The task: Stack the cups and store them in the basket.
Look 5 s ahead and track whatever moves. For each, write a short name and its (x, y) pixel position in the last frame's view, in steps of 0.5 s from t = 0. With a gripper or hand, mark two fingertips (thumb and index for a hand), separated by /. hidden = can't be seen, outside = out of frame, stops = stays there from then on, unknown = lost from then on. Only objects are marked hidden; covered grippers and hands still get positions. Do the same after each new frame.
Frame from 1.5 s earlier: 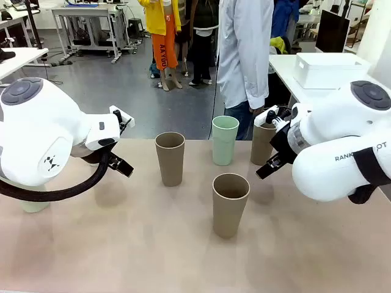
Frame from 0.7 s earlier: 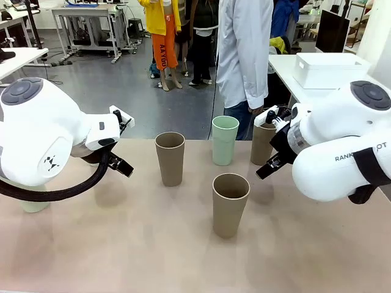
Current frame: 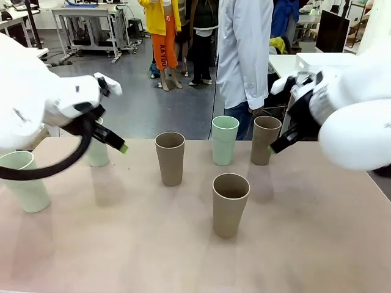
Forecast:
hand on the left: (262, 112)/(257, 115) (262, 112)/(257, 115) (262, 112)/(257, 115) (262, 112)/(257, 115) (262, 112)/(257, 115) (261, 112)/(257, 115) (260, 110)/(255, 113) (222, 112)/(218, 112) (195, 123)/(190, 123) (169, 129)/(165, 129) (166, 129)/(162, 130)
robot's left gripper: (124, 150)/(105, 138) (67, 143)/(64, 128) (10, 144)/(19, 129) outside/(3, 124) outside stops
robot's right gripper: (293, 136)/(271, 150) (342, 119)/(327, 134) (377, 119)/(370, 134) (389, 116)/(389, 131) (390, 115)/outside stops

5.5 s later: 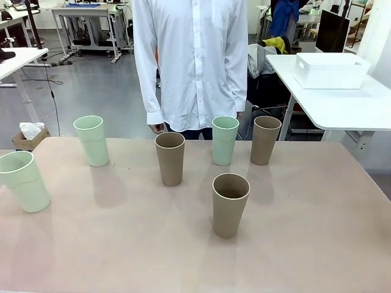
hand on the left: (162, 131)/(158, 132) (171, 132)/(167, 134) (158, 131)/(154, 132) (164, 131)/(160, 132) (168, 130)/(164, 131) stops
hand on the right: (236, 118)/(238, 120) (236, 120)/(239, 121) (232, 123)/(235, 125) (231, 125)/(234, 127) (232, 126)/(234, 128) (232, 126)/(235, 128) (232, 126)/(235, 128) (232, 126)/(235, 128) (232, 126)/(235, 128) (232, 126)/(235, 128) outside
robot's left gripper: outside outside outside outside outside outside outside outside outside/(8, 171) (1, 187)/(14, 171) (1, 189)/(17, 172)
robot's right gripper: outside outside outside (364, 106)/(369, 116) (326, 107)/(335, 114) (304, 121)/(310, 130) (308, 117)/(314, 125) (296, 124)/(302, 133) (282, 137)/(290, 147) (276, 135)/(283, 144) (273, 136)/(280, 145)

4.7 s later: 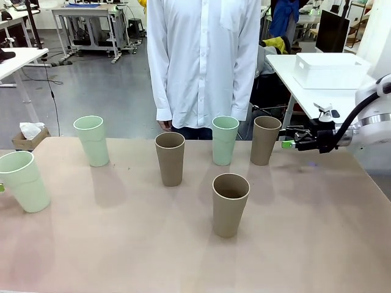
robot's left gripper: (3, 187)/(16, 171) outside/(17, 174) (2, 194)/(20, 176) (4, 193)/(23, 175) (13, 196)/(33, 177) (18, 192)/(37, 172) (25, 197)/(43, 177) (32, 202)/(50, 181) (29, 202)/(47, 182) (29, 201)/(46, 180) (35, 197)/(47, 183)
robot's right gripper: (275, 135)/(281, 144) (273, 136)/(279, 145) (269, 136)/(275, 145) (266, 138)/(272, 147) (264, 138)/(269, 148) (258, 139)/(264, 149) (253, 141)/(259, 151) (253, 141)/(258, 151) (253, 141)/(258, 151) (254, 140)/(259, 150) (253, 140)/(257, 146)

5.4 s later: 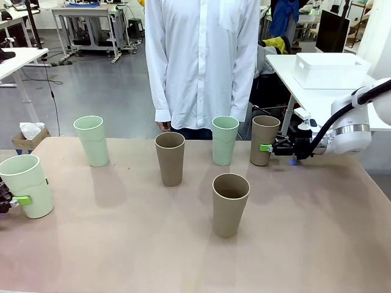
light green cup: (28, 186) (29, 185) (26, 163) (27, 142) (40, 144) (61, 155) (69, 158) (67, 157) stops
brown cup: (263, 140) (263, 140) (270, 130) (289, 122) (314, 132) (332, 146) (338, 152) (338, 155) (338, 158) stops
robot's left gripper: (31, 200)/(46, 182) (31, 199)/(47, 181) (28, 183)/(44, 166) (30, 153)/(48, 134) (34, 164)/(58, 142) (67, 173)/(88, 152) (74, 178)/(94, 157) (74, 178)/(94, 155) (69, 175)/(89, 151) stops
robot's right gripper: (254, 139)/(259, 147) (254, 139)/(259, 147) (257, 133)/(262, 142) (275, 117)/(283, 127) (297, 129)/(309, 142) (312, 144)/(326, 162) (320, 148)/(334, 167) (318, 150)/(334, 170) (315, 155)/(333, 175) stops

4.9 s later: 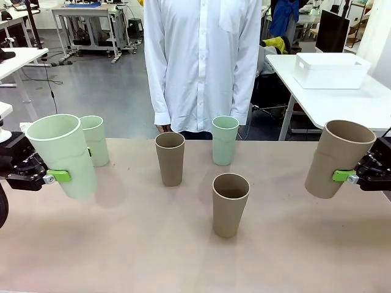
light green cup: (92, 141) (92, 141) (92, 141) (92, 141) (80, 102) (59, 37) (44, 48) (53, 109) (56, 134) stops
brown cup: (170, 159) (170, 159) (170, 159) (170, 159) (225, 118) (316, 50) (357, 80) (351, 126) (348, 138) stops
hand on the left: (169, 132)/(165, 133) (170, 133)/(166, 134) (132, 111)/(106, 112) (112, 120)/(85, 122) (99, 95)/(76, 90) (84, 34)/(56, 15) (71, 22)/(18, 0) (80, 90)/(13, 63) (77, 87)/(12, 81) (203, 109)/(166, 127) (257, 192)/(238, 205)
hand on the right: outside outside (166, 110)/(160, 114) (165, 127)/(158, 135) (212, 94)/(218, 99) (292, 21)/(321, 16) (331, 56)/(387, 35) (327, 105)/(387, 101) (325, 99)/(390, 85) (211, 116)/(219, 122) (219, 123)/(227, 136)

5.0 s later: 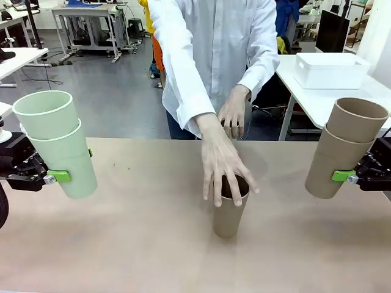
light green cup: (224, 140) (263, 100) (362, 35) (369, 80) (357, 117) stops
brown cup: (230, 205) (179, 144) (32, 31) (34, 72) (49, 113) stops
hand on the left: (257, 192)/(238, 205) (198, 129)/(172, 134) (69, 10)/(26, 0) (58, 41)/(5, 21) (58, 61)/(2, 58) (36, 23)/(16, 13) (94, 69)/(82, 65) (153, 116)/(148, 117) (156, 125)/(152, 127) (153, 127)/(148, 129) (155, 129)/(150, 131)
hand on the right: (219, 123)/(227, 136) (257, 71)/(270, 84) (342, 13)/(376, 2) (352, 56)/(390, 28) (349, 65)/(390, 52) (361, 21)/(378, 14) (300, 70)/(311, 66) (240, 118)/(245, 119) (232, 125)/(236, 126) (232, 125)/(236, 126) (228, 126)/(232, 128)

